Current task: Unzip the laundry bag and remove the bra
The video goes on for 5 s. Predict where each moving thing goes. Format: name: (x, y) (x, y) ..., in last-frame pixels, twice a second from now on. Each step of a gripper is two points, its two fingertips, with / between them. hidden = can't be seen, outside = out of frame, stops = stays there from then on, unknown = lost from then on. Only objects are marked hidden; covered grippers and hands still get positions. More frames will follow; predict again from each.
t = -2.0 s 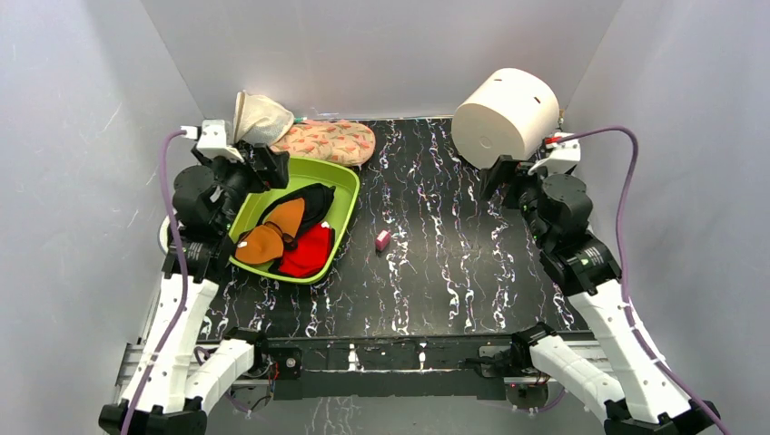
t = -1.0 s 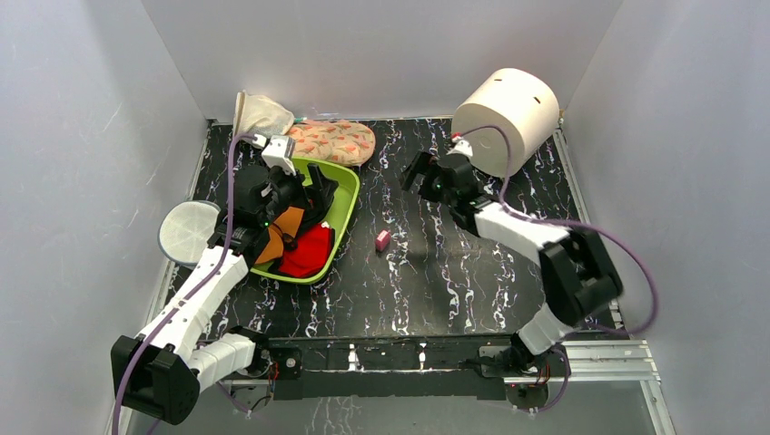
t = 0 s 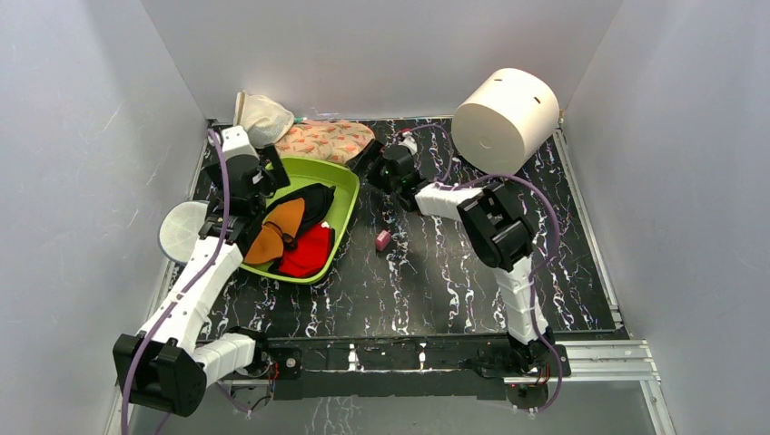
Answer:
white mesh laundry bag: (191, 233) (191, 233) (191, 233) (193, 231) (201, 217) (235, 189) (287, 182) (316, 184) (374, 227) (393, 248) (395, 253)
small pink block: (383, 240) (383, 240) (383, 240) (383, 240) (383, 240) (382, 240) hidden (366, 225) hidden hidden hidden
robot's left gripper: (238, 176)/(275, 166) (201, 206)/(233, 190) (198, 218)/(228, 203) (202, 222)/(216, 215) (199, 201)/(199, 201) (215, 175)/(216, 175) (274, 167)/(274, 167) (308, 171)/(309, 171) (382, 223)/(382, 223) (383, 210)/(383, 211) (386, 235)/(410, 245)
robot's right gripper: (348, 162)/(369, 175) (381, 173)/(407, 179) (412, 204)/(440, 205) (411, 219)/(440, 219) (386, 271)/(411, 266) (375, 257)/(394, 255) (357, 237)/(372, 235) (379, 231)/(403, 228) (428, 224)/(459, 225) (407, 241)/(434, 241) (418, 256)/(444, 260)

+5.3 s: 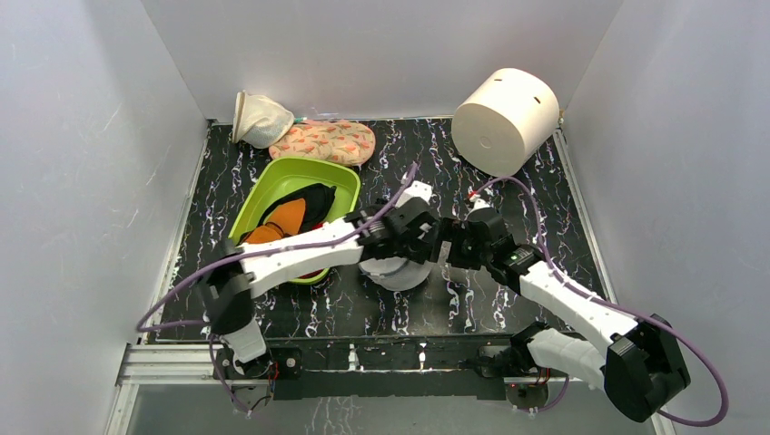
white mesh laundry bag: (396, 256) (398, 253) (398, 251) (398, 251) (403, 250) (410, 244) stops
robot's left gripper: (385, 234)/(417, 248) (368, 242)/(386, 279) (383, 261)/(383, 281) (386, 267)/(386, 270) (394, 255)/(394, 255) (399, 241)/(399, 242) stops
robot's right gripper: (421, 253)/(448, 258) (426, 251)/(455, 254) (426, 248)/(454, 251) (427, 238)/(455, 234) (427, 241)/(445, 216) (425, 250)/(429, 236) (403, 255)/(407, 237) (402, 250)/(406, 234) (402, 245)/(406, 231) (400, 241)/(404, 229) (406, 235)/(410, 226)

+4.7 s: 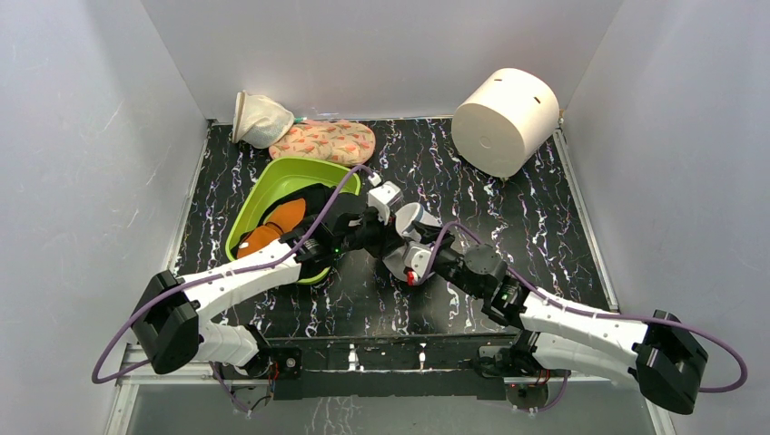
white mesh laundry bag: (411, 243) (411, 243) (411, 243) (411, 243) (411, 243) (411, 247) (411, 254) (405, 259) stops
robot's left gripper: (404, 241)/(404, 241) (405, 242)/(405, 242) (405, 242)/(405, 242) (404, 242)/(404, 242) (403, 241)/(403, 241) (395, 245)/(395, 246) (390, 251)/(394, 258) (396, 239)/(415, 248) (402, 243)/(419, 252) (404, 249)/(408, 252) (400, 246)/(400, 246)
robot's right gripper: (404, 235)/(409, 225) (406, 234)/(409, 228) (405, 238)/(406, 236) (405, 235)/(405, 235) (412, 234)/(412, 234) (433, 225)/(433, 225) (427, 238)/(427, 238) (421, 249)/(421, 249) (416, 246)/(416, 246) (414, 246)/(414, 246) (417, 236)/(417, 236)

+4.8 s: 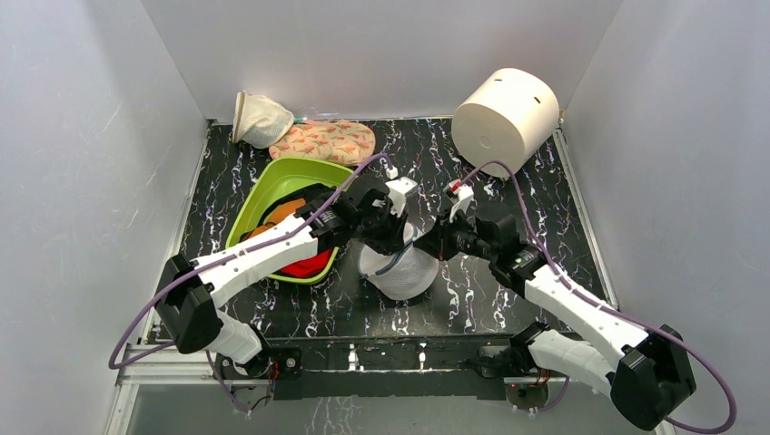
white mesh laundry bag: (399, 261) (399, 258) (399, 254) (404, 250) (410, 249) (415, 252) (414, 254) (414, 253) (413, 244) (415, 249) (417, 253)
robot's left gripper: (402, 247)/(404, 248) (398, 243)/(398, 243) (394, 238)/(394, 238) (392, 230)/(412, 243) (406, 231)/(418, 238) (414, 233)/(414, 233) (409, 231)/(409, 231) (403, 232)/(406, 234) (411, 224)/(422, 233) (414, 229)/(414, 229) (409, 228)/(409, 228)
robot's right gripper: (415, 242)/(415, 242) (421, 231)/(421, 231) (424, 224)/(424, 224) (428, 225)/(428, 225) (426, 229)/(426, 229) (428, 227)/(428, 227) (431, 221)/(431, 221) (429, 219)/(429, 219) (427, 222)/(427, 222) (430, 223)/(430, 223) (434, 223)/(434, 223)

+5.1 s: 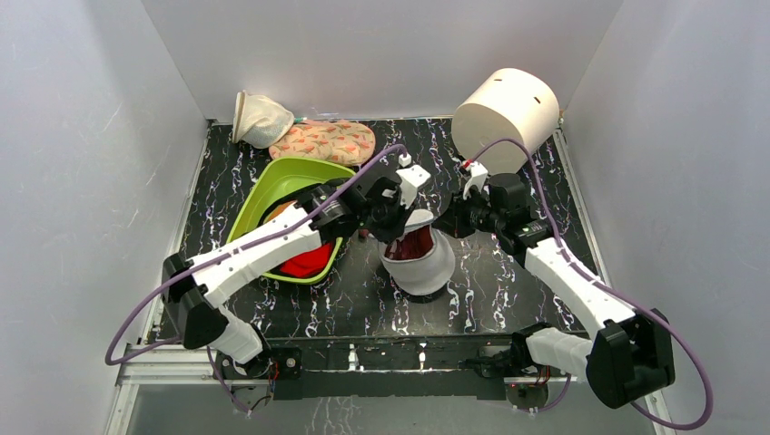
white mesh laundry bag: (417, 254) (409, 249) (409, 251) (407, 251) stops
robot's left gripper: (399, 229)/(402, 231) (403, 230)/(409, 236) (400, 230)/(400, 230) (396, 231)/(396, 231) (396, 231)/(396, 231) (395, 232)/(395, 232) (394, 234)/(395, 236) (384, 221)/(405, 237) (333, 199)/(366, 199) (355, 211)/(371, 187) (370, 207)/(373, 202)
robot's right gripper: (432, 223)/(432, 223) (428, 228)/(428, 228) (436, 222)/(436, 222) (429, 222)/(431, 221) (422, 220)/(442, 206) (401, 238)/(406, 213) (396, 236)/(400, 211) (401, 228)/(401, 228) (409, 227)/(409, 227) (409, 230)/(409, 230) (408, 237)/(408, 236)

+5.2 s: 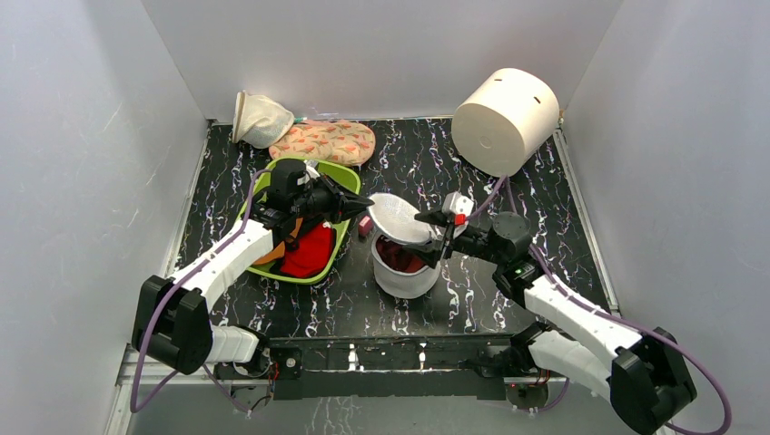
white mesh laundry bag: (404, 251) (404, 251) (404, 251) (404, 250) (408, 249) (411, 249) (415, 251) (422, 255) stops
robot's left gripper: (372, 203)/(372, 203) (371, 203)/(371, 203) (370, 205)/(370, 205) (369, 203)/(369, 203) (355, 209)/(370, 187) (363, 232)/(386, 221) (379, 253)/(393, 251) (376, 252)/(390, 251) (378, 223)/(406, 228) (411, 235)/(435, 248) (416, 240)/(432, 249)
robot's right gripper: (403, 245)/(413, 219) (376, 229)/(399, 201) (359, 227)/(374, 215) (372, 215)/(375, 213) (406, 188)/(406, 188) (437, 193)/(437, 193) (464, 203)/(472, 206) (472, 206)/(509, 214) (445, 221)/(473, 222) (446, 242)/(467, 241) (444, 241)/(446, 241)

